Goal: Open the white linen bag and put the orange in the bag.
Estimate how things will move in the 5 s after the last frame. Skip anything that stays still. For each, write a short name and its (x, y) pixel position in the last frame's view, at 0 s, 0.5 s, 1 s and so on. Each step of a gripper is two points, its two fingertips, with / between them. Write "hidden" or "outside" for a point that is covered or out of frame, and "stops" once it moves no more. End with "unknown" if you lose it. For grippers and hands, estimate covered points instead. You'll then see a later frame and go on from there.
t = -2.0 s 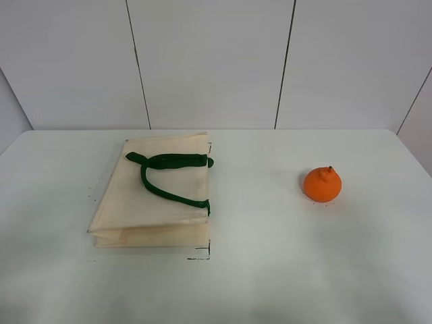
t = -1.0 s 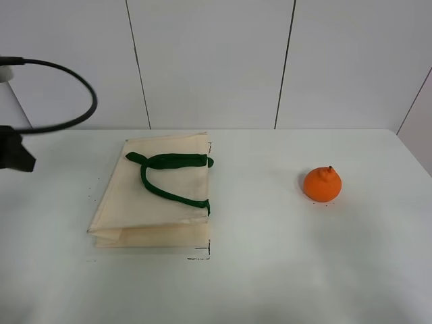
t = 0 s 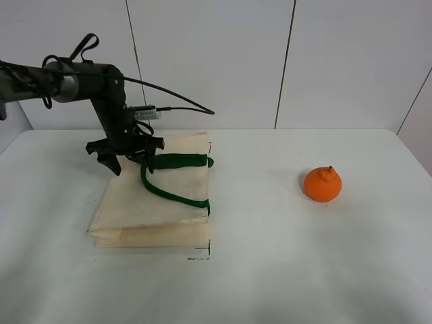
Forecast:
linen bag with green handles: (157, 191) (157, 191) (156, 192) (151, 190) (148, 183) (150, 181) (153, 182) (153, 182) (153, 182) (154, 180) (154, 178)
orange: (322, 185) (322, 185) (322, 185) (322, 185) (322, 185) (322, 185) (322, 185) (322, 184) (311, 156) (252, 110) (196, 140)
left gripper: (118, 176)/(152, 173) (136, 189)/(168, 188) (143, 193)/(152, 193) (131, 138)/(136, 137) (126, 84)/(132, 84) (129, 67)/(134, 68) (136, 68)/(141, 69) (136, 68)/(141, 69) (135, 68)/(141, 68) (131, 60)/(137, 61) (125, 54)/(131, 55)
right gripper: outside outside outside outside (420, 207)/(431, 205) (360, 168)/(395, 163) (317, 173)/(355, 164) (313, 187)/(339, 178) (312, 155)/(317, 144) (253, 111)/(260, 97) (196, 141)/(202, 128)

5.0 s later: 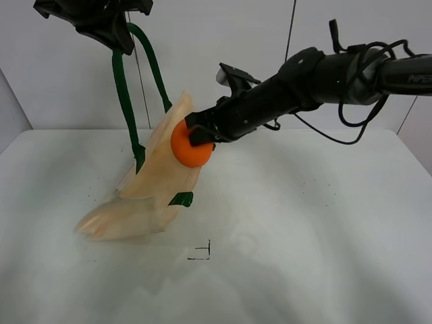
orange: (192, 143) (180, 157) (168, 164) (152, 183) stops
left gripper: (125, 53)/(130, 54) (125, 53)/(130, 54) (125, 53)/(130, 54) (125, 53)/(130, 54) (125, 53)/(130, 54) (125, 53)/(130, 54) (125, 53)/(130, 54) (125, 53)/(130, 54) (125, 53)/(130, 54) (125, 53)/(130, 54) (129, 61)/(135, 61)
right gripper: (191, 144)/(198, 131) (179, 157)/(184, 145) (167, 163)/(184, 154) (186, 171)/(223, 169) (247, 168)/(286, 163) (304, 161)/(345, 156) (340, 164)/(384, 159) (381, 195)/(431, 189) outside outside outside

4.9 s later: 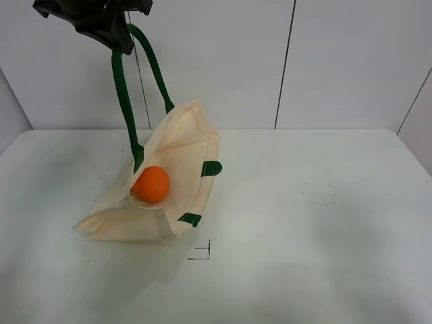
linen bag with green handles: (159, 182) (159, 192) (160, 200) stops
left gripper: (125, 53)/(130, 54) (153, 99)/(159, 100) (161, 137)/(177, 140) (137, 146)/(165, 151) (86, 142)/(118, 143) (52, 164)/(87, 160) (4, 208)/(41, 204) outside outside outside outside

